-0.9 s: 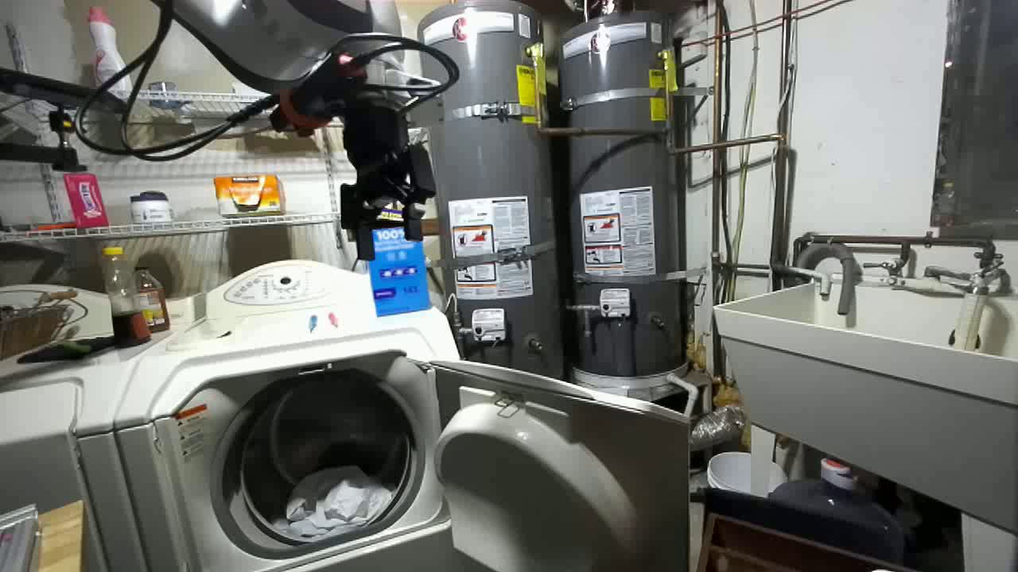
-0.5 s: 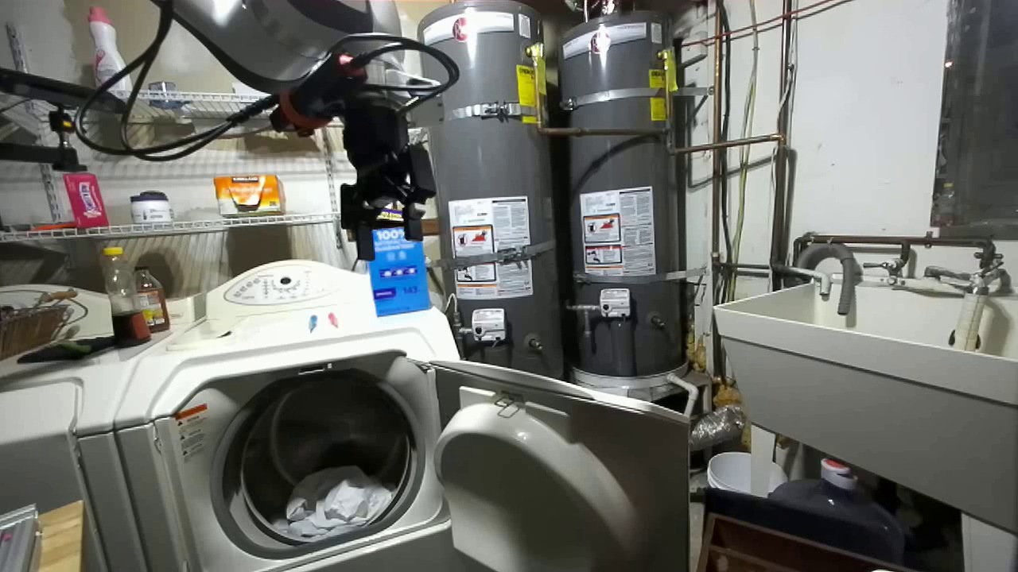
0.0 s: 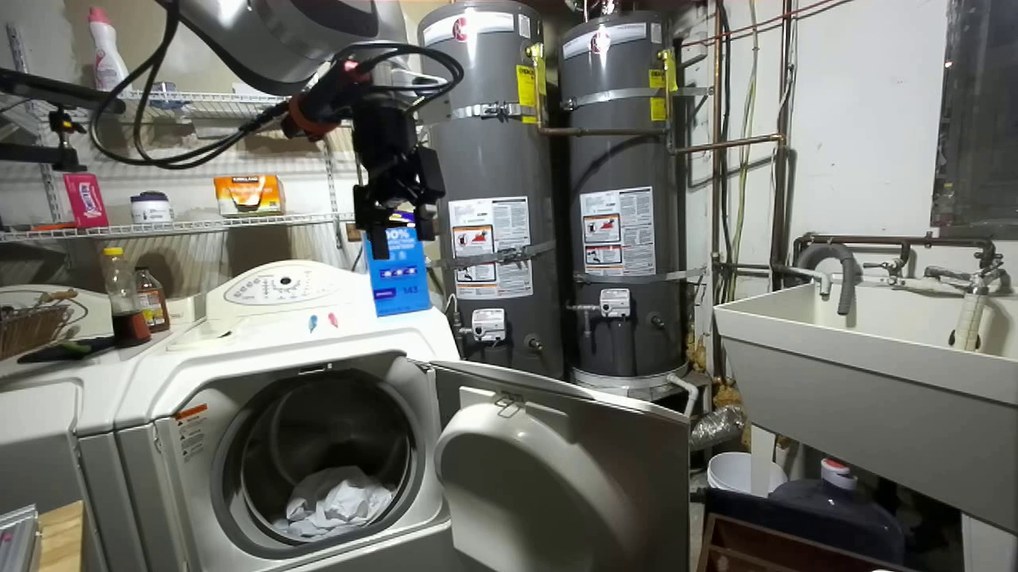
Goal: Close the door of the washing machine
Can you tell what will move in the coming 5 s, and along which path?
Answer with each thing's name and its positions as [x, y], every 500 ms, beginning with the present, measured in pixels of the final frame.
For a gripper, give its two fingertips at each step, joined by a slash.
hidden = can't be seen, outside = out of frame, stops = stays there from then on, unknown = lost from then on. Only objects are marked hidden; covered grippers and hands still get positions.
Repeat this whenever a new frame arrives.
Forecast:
white washing machine door: [562, 480] [562, 480] [562, 480] [562, 480] [562, 480] [562, 480] [562, 480] [561, 480] [534, 483] [469, 483] [379, 474]
gripper: [429, 240]/[388, 258] [511, 262]/[471, 273] [534, 290]/[494, 297] [536, 288]/[497, 294] [543, 301]/[504, 305] [575, 339]/[532, 341] [581, 348]/[538, 349] [605, 382]/[561, 381] [575, 399]/[529, 396] [508, 419]/[458, 414] [541, 375]/[489, 373]

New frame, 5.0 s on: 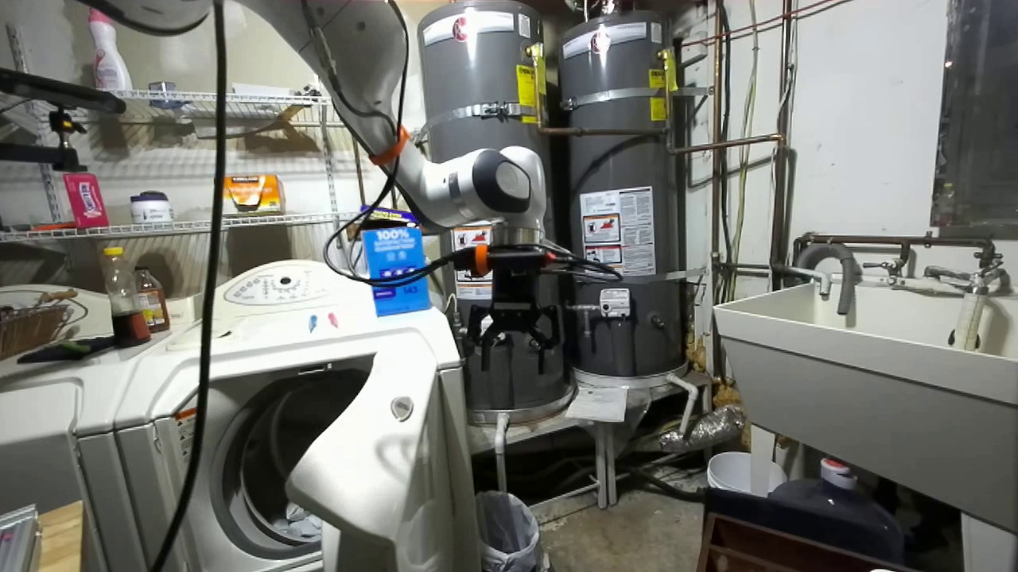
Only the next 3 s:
white washing machine door: [379, 474] [342, 477] [323, 477] [320, 477] [309, 476] [296, 475] [288, 475]
gripper: [541, 375]/[489, 373] [504, 406]/[454, 397] [489, 415]/[439, 405] [440, 450]/[392, 437] [396, 461]/[346, 446] [345, 454]/[296, 438] [342, 417]/[298, 408]

